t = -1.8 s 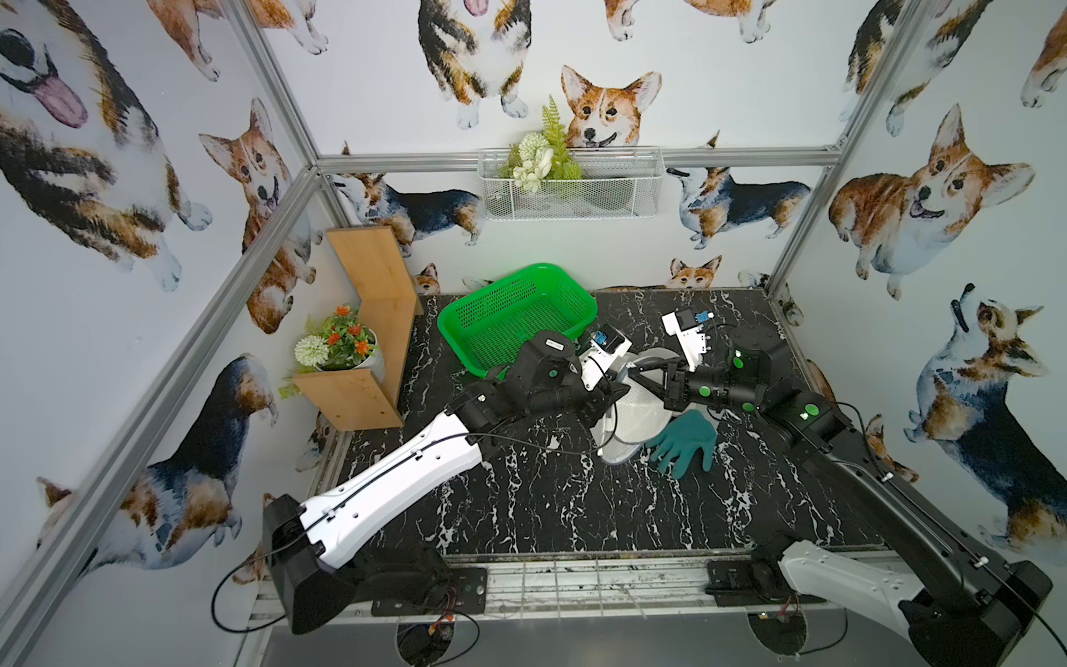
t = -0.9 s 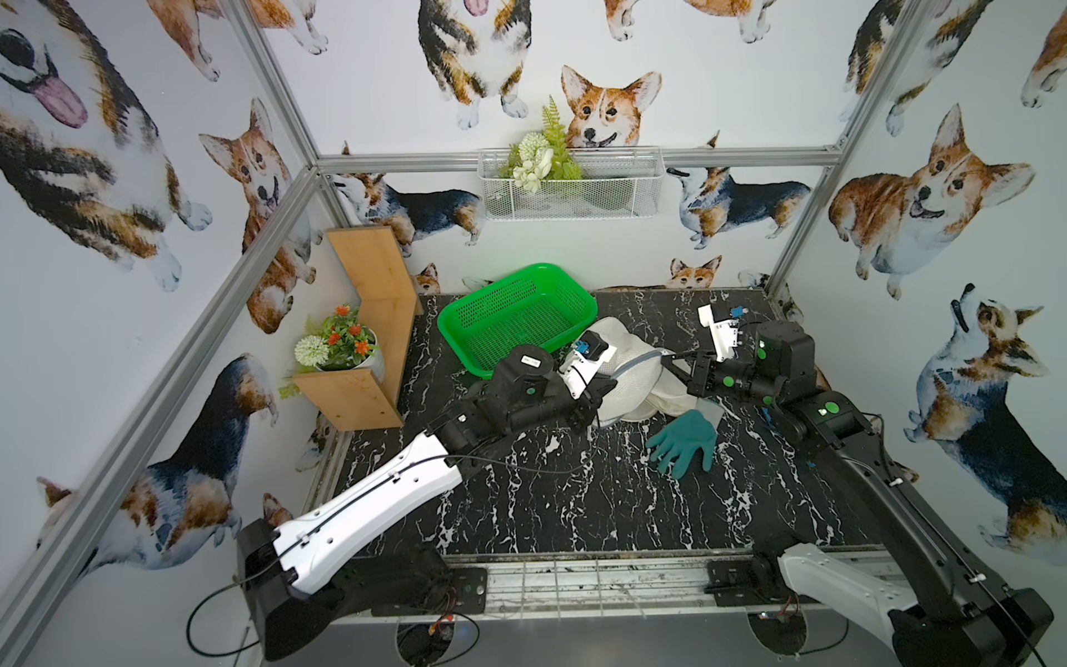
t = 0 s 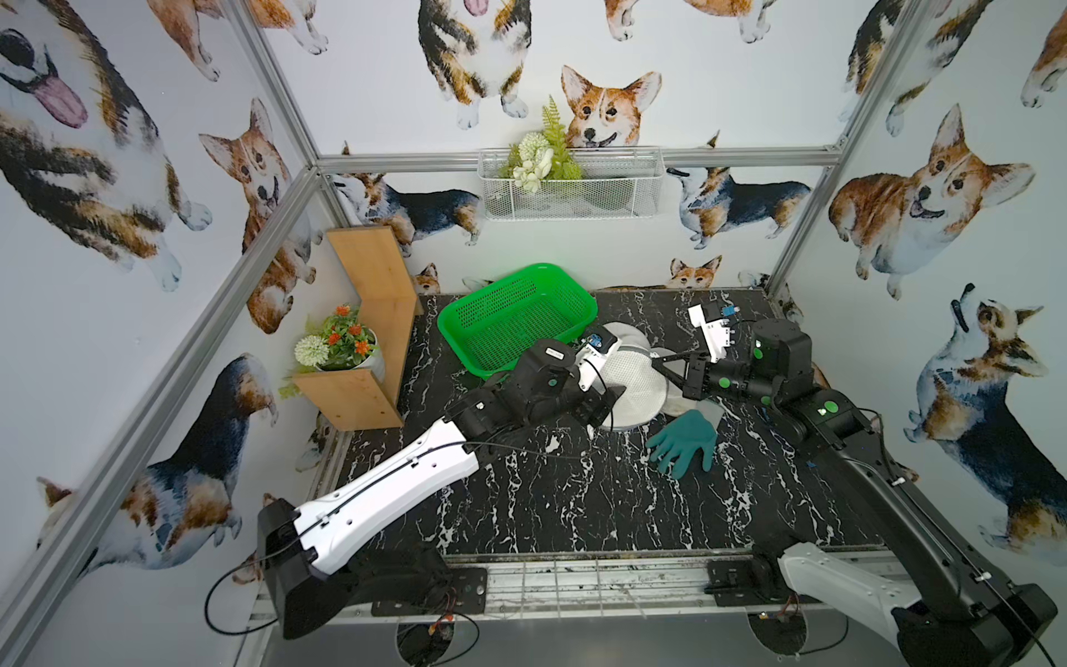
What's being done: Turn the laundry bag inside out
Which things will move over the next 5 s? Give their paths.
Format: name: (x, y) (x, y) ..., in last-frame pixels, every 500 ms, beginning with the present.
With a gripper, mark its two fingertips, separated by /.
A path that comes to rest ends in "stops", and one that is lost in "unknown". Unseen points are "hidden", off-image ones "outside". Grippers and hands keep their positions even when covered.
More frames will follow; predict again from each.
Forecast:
white mesh laundry bag with grey trim: (629, 380) (667, 392) (645, 397) (642, 401) (639, 381) (629, 370) (639, 370) (654, 371) (658, 379) (655, 390) (649, 391)
robot's left gripper: (593, 361)/(624, 388) (593, 363)/(624, 393) (616, 365)/(637, 388) (626, 372)/(641, 388) (635, 381)/(638, 384) (630, 381)/(632, 383) (618, 375)/(624, 381) (605, 368)/(636, 396) (597, 373)/(629, 402) (625, 356)/(655, 387) (633, 372)/(645, 384)
robot's right gripper: (654, 363)/(654, 363) (658, 364)/(659, 364) (644, 376)/(645, 376) (643, 376)/(643, 375) (645, 376)/(645, 376) (672, 360)/(672, 360) (675, 366)/(676, 366) (673, 362)/(673, 362) (676, 364)/(676, 364) (656, 372)/(656, 372) (653, 369)/(653, 369)

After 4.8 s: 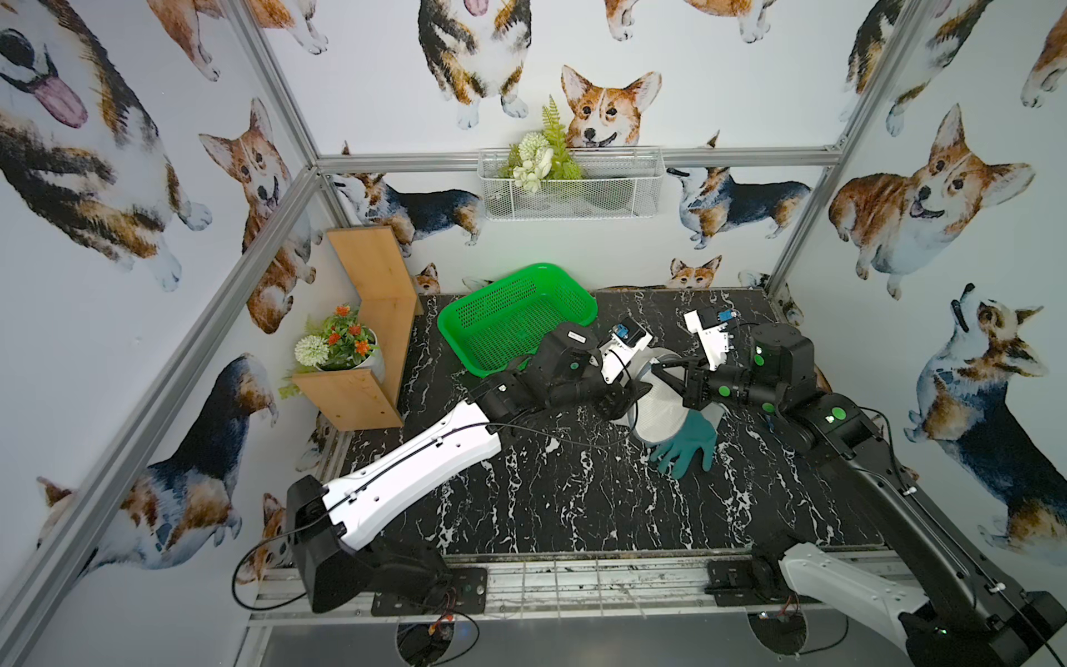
white mesh laundry bag with grey trim: (654, 397) (642, 383) (631, 370) (626, 365) (617, 365) (611, 378) (609, 381) (589, 395) (564, 419) (544, 438) (547, 440)
robot's left gripper: (631, 365)/(651, 387) (639, 377)/(639, 377) (633, 377)/(635, 378) (630, 376)/(631, 378) (620, 373)/(621, 374) (603, 375)/(604, 376) (591, 377)/(592, 377) (565, 391)/(566, 391) (520, 427)/(522, 427) (502, 448)/(526, 443) (480, 419)/(518, 408)
robot's right gripper: (653, 369)/(654, 369) (653, 369)/(653, 368) (680, 350)/(681, 350) (679, 362)/(680, 362) (672, 368)/(689, 367) (658, 391)/(664, 397) (640, 374)/(641, 378) (613, 383)/(614, 384) (566, 415)/(568, 415) (561, 420)/(576, 417) (613, 370)/(637, 364)

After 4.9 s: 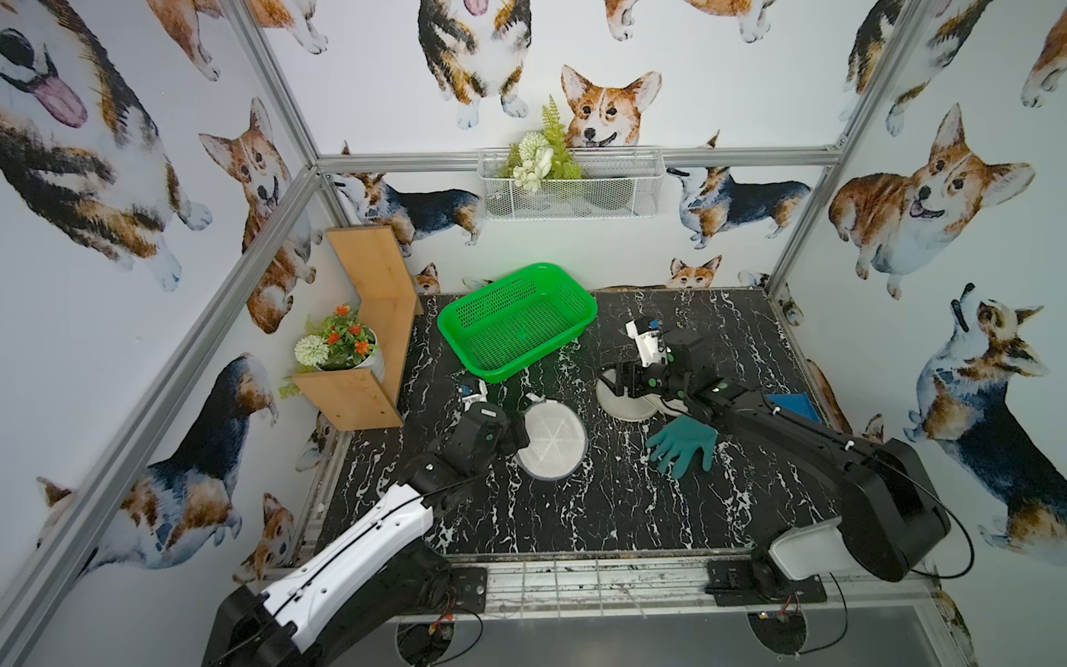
cream mesh laundry bag with round lid: (645, 390) (645, 392) (645, 392) (643, 368) (640, 345) (664, 317) (682, 339) (682, 340) (671, 363) (662, 386) (658, 398)
robot's left gripper: (484, 426)/(522, 416) (496, 382)/(534, 378) (508, 373)/(540, 371) (513, 369)/(540, 367) (530, 345)/(556, 353) (604, 336)/(625, 379) (642, 321)/(654, 365) (654, 331)/(658, 377) (652, 309)/(661, 353) (651, 304)/(664, 346) (657, 331)/(662, 358)
robot's right gripper: (598, 373)/(621, 368) (638, 377)/(664, 367) (633, 376)/(651, 368) (648, 364)/(650, 363) (669, 308)/(670, 308) (690, 282)/(692, 281) (699, 305)/(700, 305) (701, 305)/(703, 305) (681, 325)/(683, 325) (668, 352)/(670, 351) (666, 363)/(667, 362)

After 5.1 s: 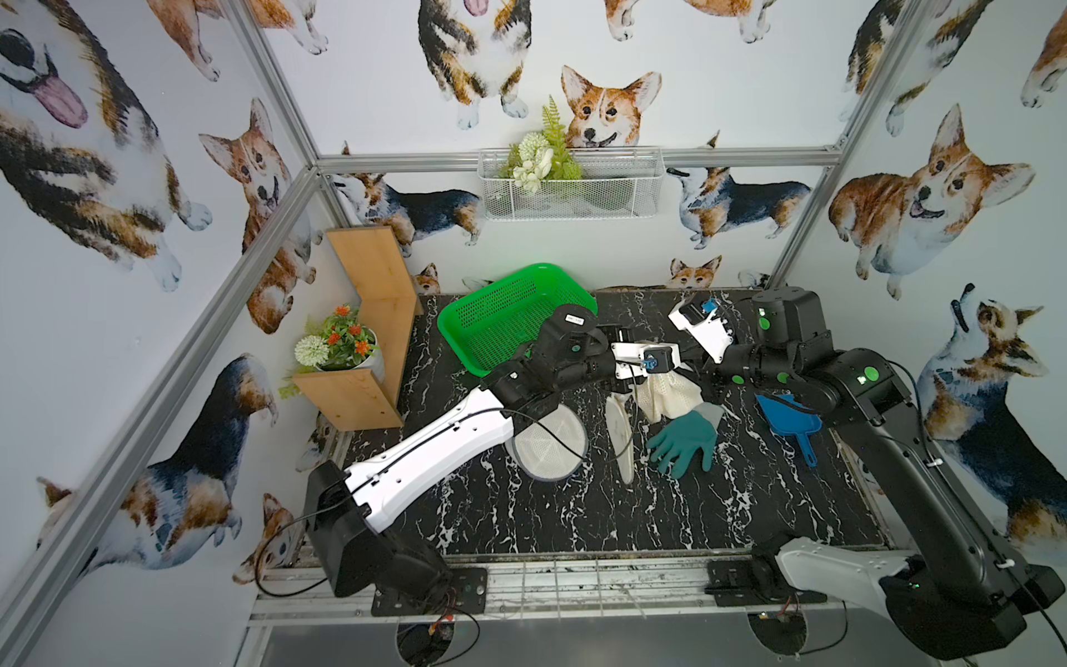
cream mesh laundry bag with round lid: (657, 400) (657, 397) (653, 372) (647, 358) (649, 352) (644, 362) (647, 367) (645, 382) (641, 395) (659, 392) (662, 345)
robot's left gripper: (658, 335)/(662, 359) (658, 351)/(659, 357) (646, 346)/(647, 348) (632, 330)/(634, 332) (633, 325)/(634, 326) (630, 326)/(632, 328) (627, 346)/(628, 348) (625, 359)/(625, 362) (630, 362)/(631, 364) (637, 346)/(638, 347) (636, 334)/(638, 336)
robot's right gripper: (665, 365)/(665, 363) (665, 367)/(666, 366) (686, 351)/(721, 320) (677, 380)/(694, 364) (667, 360)/(683, 346) (682, 337)/(683, 336) (689, 308)/(690, 308) (677, 320)/(678, 319) (686, 347)/(705, 334) (687, 347)/(703, 350) (719, 318)/(730, 326)

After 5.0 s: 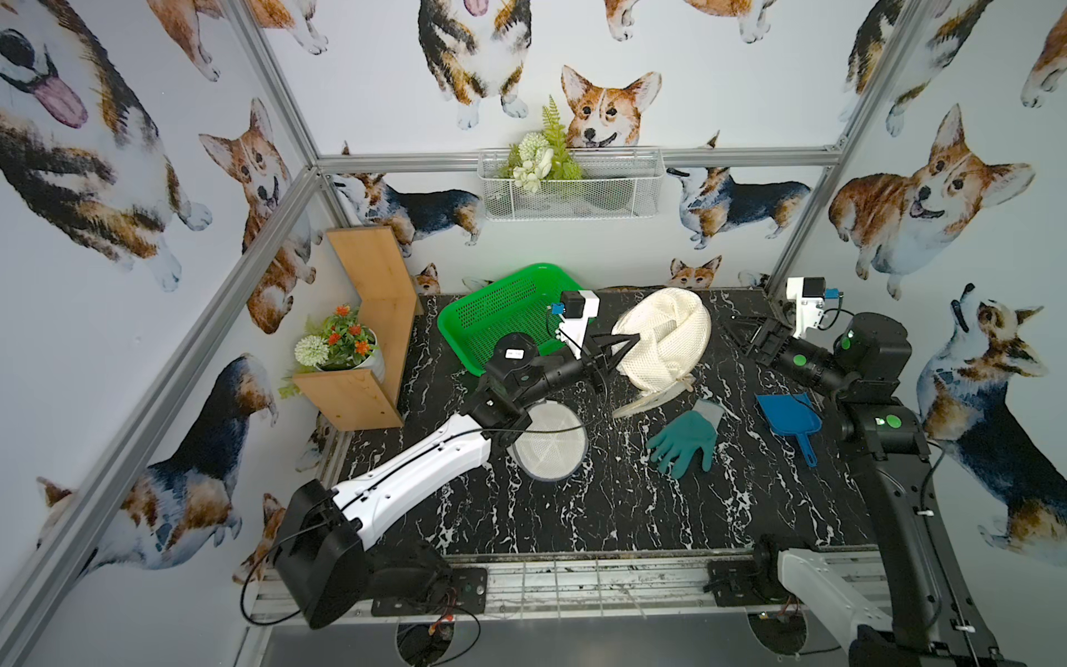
cream mesh laundry bag with round lid: (662, 345) (667, 361) (665, 361) (665, 376) (670, 354) (655, 367) (647, 377) (644, 389) (637, 397) stops
robot's left gripper: (636, 334)/(638, 336) (639, 335)/(640, 336) (640, 337)/(642, 339) (653, 348)/(654, 349) (641, 328)/(642, 330) (638, 337)/(639, 339) (640, 351)/(641, 353) (642, 361)/(642, 363) (638, 366)/(639, 370) (601, 354)/(609, 381) (605, 366)/(610, 377)
robot's right gripper: (719, 318)/(730, 326) (710, 319)/(714, 322) (722, 315)/(723, 316) (699, 367)/(699, 368) (733, 336)/(752, 337) (701, 338)/(720, 322) (684, 349)/(695, 330) (677, 371)/(686, 350) (672, 379)/(672, 377) stops

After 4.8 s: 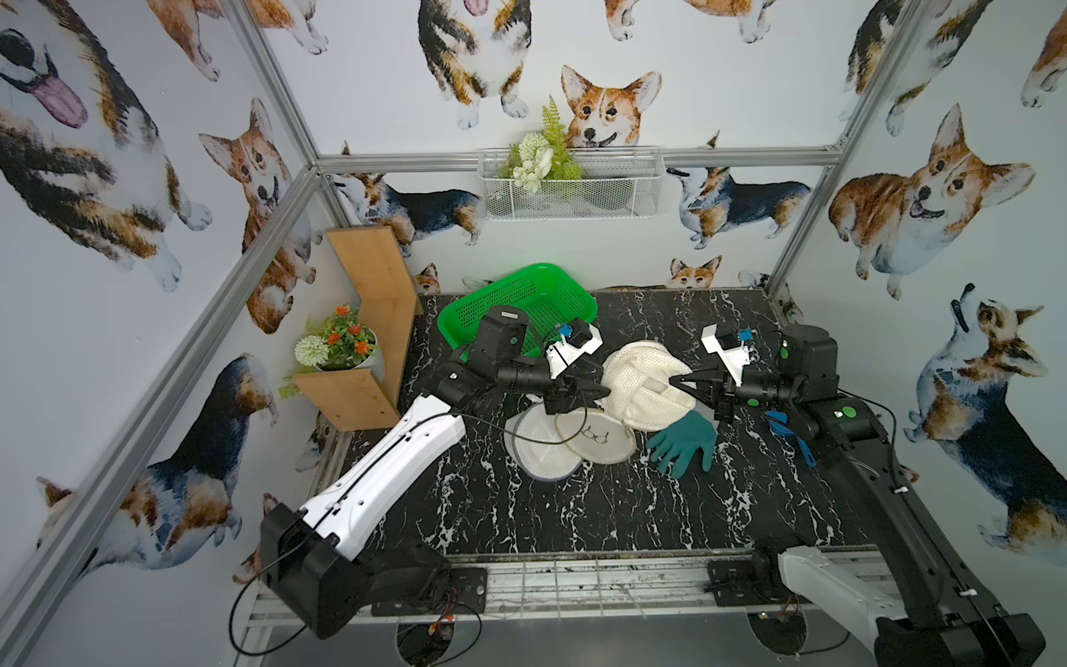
cream mesh laundry bag with round lid: (630, 399) (634, 391) (637, 383) (644, 374) (652, 368) (659, 369) (658, 374) (657, 372) (663, 362) (669, 370) (669, 387)
robot's left gripper: (602, 371)/(608, 390) (610, 364)/(612, 370) (605, 348)/(606, 349) (624, 321)/(624, 322) (618, 328)/(630, 346) (626, 330)/(642, 365) (642, 316)/(657, 358) (648, 306)/(661, 343) (645, 294)/(652, 316) (649, 289)/(657, 319) (631, 329)/(639, 359)
robot's right gripper: (671, 380)/(671, 378) (672, 377)/(672, 375) (681, 377)/(681, 375) (686, 392)/(686, 390) (689, 367)/(690, 365) (692, 362)/(693, 361) (685, 368)/(686, 367) (686, 364)/(686, 363) (686, 370)/(687, 370) (687, 388)/(688, 386) (690, 386)/(690, 385)

